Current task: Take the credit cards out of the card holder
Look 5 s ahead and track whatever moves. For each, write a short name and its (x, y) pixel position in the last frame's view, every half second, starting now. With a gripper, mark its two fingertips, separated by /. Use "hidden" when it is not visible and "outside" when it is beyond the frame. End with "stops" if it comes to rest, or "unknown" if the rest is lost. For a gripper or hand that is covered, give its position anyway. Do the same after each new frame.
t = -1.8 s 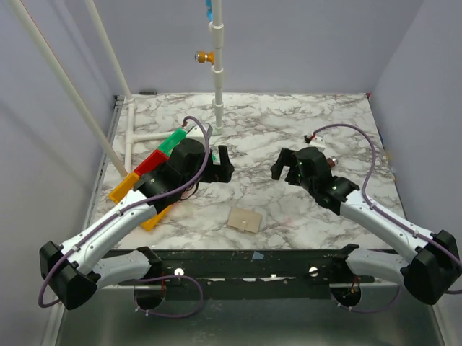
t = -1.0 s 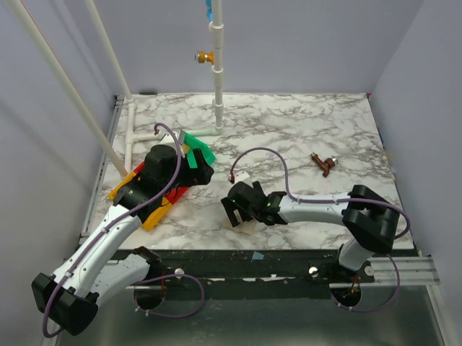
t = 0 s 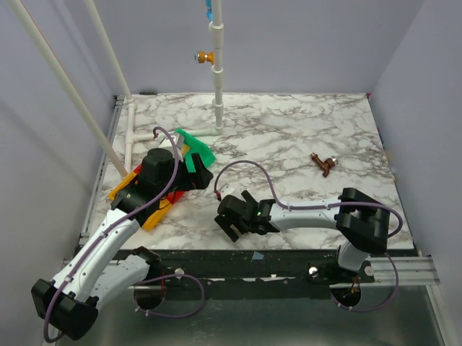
tan card holder: hidden (245, 206) (248, 202) (243, 207) hidden hidden (239, 203) (240, 192) (239, 193) (235, 201) (231, 208)
robot's left gripper: (189, 175)/(212, 175) (190, 181)/(213, 180) (199, 191)/(219, 188) (213, 199)/(228, 197) (205, 194)/(221, 189) (197, 191)/(212, 185) (196, 191)/(211, 186) (206, 191)/(216, 188) (213, 194)/(223, 192) (213, 193)/(225, 190) (210, 198)/(219, 196)
robot's right gripper: (233, 229)/(251, 212) (236, 211)/(251, 205) (239, 200)/(246, 200) (233, 201)/(246, 202) (229, 214)/(249, 205) (231, 218)/(244, 209) (240, 210)/(240, 210) (242, 191)/(242, 191) (245, 198)/(245, 198) (226, 205)/(227, 205) (222, 205)/(235, 201)

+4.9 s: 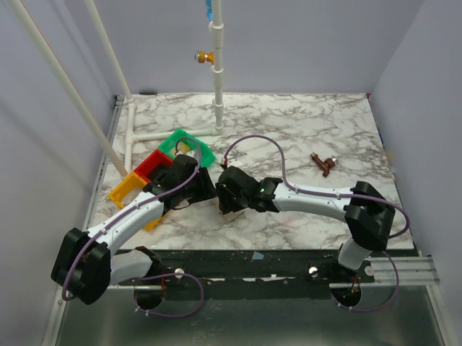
tan card holder: (231, 208) (231, 208) (231, 209) (231, 209) (232, 208) (232, 206) (216, 207) (225, 208) (223, 212) (224, 211) (230, 208)
robot's left gripper: (209, 196)/(218, 194) (220, 199)/(230, 199) (221, 200)/(231, 201) (222, 202)/(229, 204) (226, 203)/(226, 203) (218, 198)/(218, 198) (222, 185)/(222, 185) (221, 190)/(221, 190) (208, 206)/(208, 206) (216, 211)/(216, 211) (229, 197)/(229, 197)
robot's right gripper: (220, 207)/(233, 203) (246, 206)/(258, 205) (239, 206)/(251, 206) (239, 208)/(245, 208) (241, 208)/(241, 208) (243, 206)/(246, 207) (246, 199)/(259, 199) (247, 200)/(260, 201) (244, 206)/(256, 206) (247, 204)/(258, 204) (254, 202)/(258, 202)

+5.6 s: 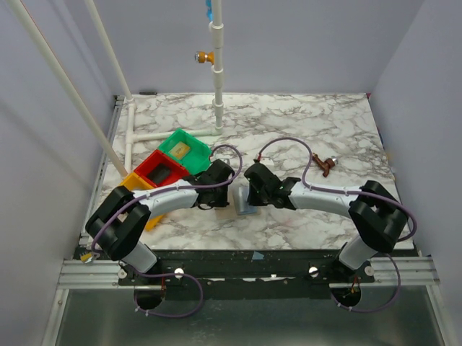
robot's left gripper: (226, 204)/(226, 204) (226, 200)/(226, 200) (224, 200)/(224, 200) (224, 203)/(224, 203) (225, 203)/(225, 203) (228, 202)/(228, 202) (225, 200)/(225, 200) (218, 204)/(218, 204) (227, 190)/(227, 190) (212, 201)/(216, 201) (209, 196)/(215, 195)
robot's right gripper: (249, 200)/(251, 200) (243, 198)/(246, 198) (248, 187)/(259, 188) (253, 196)/(270, 200) (244, 197)/(258, 202) (236, 189)/(246, 194) (236, 185)/(240, 187) (242, 188)/(248, 189) (243, 191)/(251, 191) (228, 198)/(244, 195) (226, 206)/(243, 200)

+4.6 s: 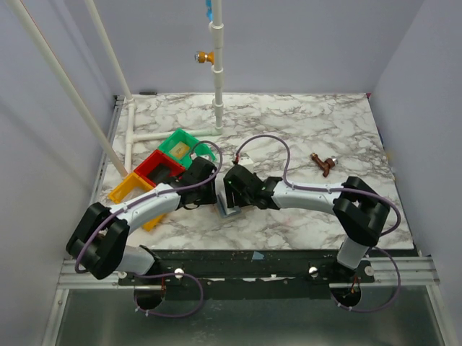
robot's left gripper: (210, 200)/(216, 200) (210, 196)/(216, 195) (213, 197)/(218, 196) (219, 195)/(222, 195) (232, 192)/(234, 192) (245, 191)/(247, 191) (245, 193)/(247, 193) (241, 190)/(244, 190) (255, 206)/(257, 206) (249, 194)/(252, 194) (220, 193)/(224, 193)
robot's right gripper: (228, 200)/(245, 197) (225, 206)/(242, 200) (227, 204)/(245, 198) (233, 201)/(250, 196) (245, 196)/(262, 194) (250, 181)/(264, 181) (245, 189)/(246, 189) (244, 187)/(245, 187) (271, 177)/(271, 177) (259, 178)/(262, 178) (233, 188)/(240, 187)

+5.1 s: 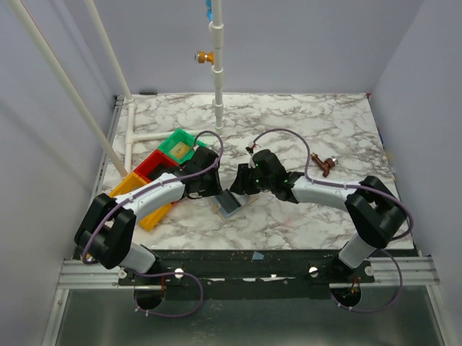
robot's left gripper: (219, 193)/(223, 193) (215, 199)/(219, 198) (214, 196)/(218, 196) (221, 193)/(224, 193) (223, 193)/(226, 192) (224, 202)/(225, 202) stops
robot's right gripper: (231, 189)/(238, 188) (231, 197)/(239, 196) (233, 201)/(241, 200) (233, 206)/(240, 205) (236, 203)/(244, 204) (237, 203)/(243, 204) (239, 201)/(244, 202) stops

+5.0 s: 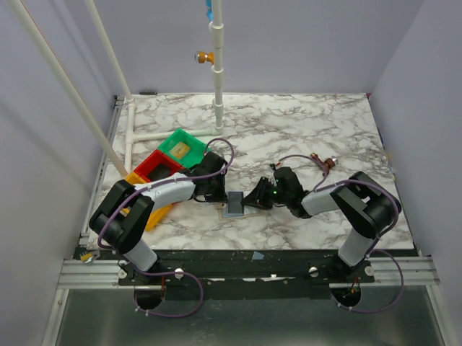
black credit card: (235, 203) (236, 202) (239, 202) (242, 202) (247, 202) (250, 200) (251, 196) (248, 183) (244, 174) stops
robot's left gripper: (227, 201)/(227, 201) (227, 201)/(227, 201) (228, 200)/(228, 200) (228, 200)/(228, 200) (228, 200)/(228, 200) (228, 200)/(228, 200) (226, 200)/(227, 200) (226, 186)/(234, 185) (233, 184)/(239, 182) (238, 180)/(241, 178) (239, 179)/(241, 177)
robot's right gripper: (242, 201)/(244, 202) (243, 203)/(243, 203) (246, 202)/(246, 202) (249, 202)/(249, 202) (253, 200)/(253, 200) (257, 199)/(257, 199) (257, 195)/(257, 195) (255, 182)/(255, 182) (251, 173)/(251, 173) stops

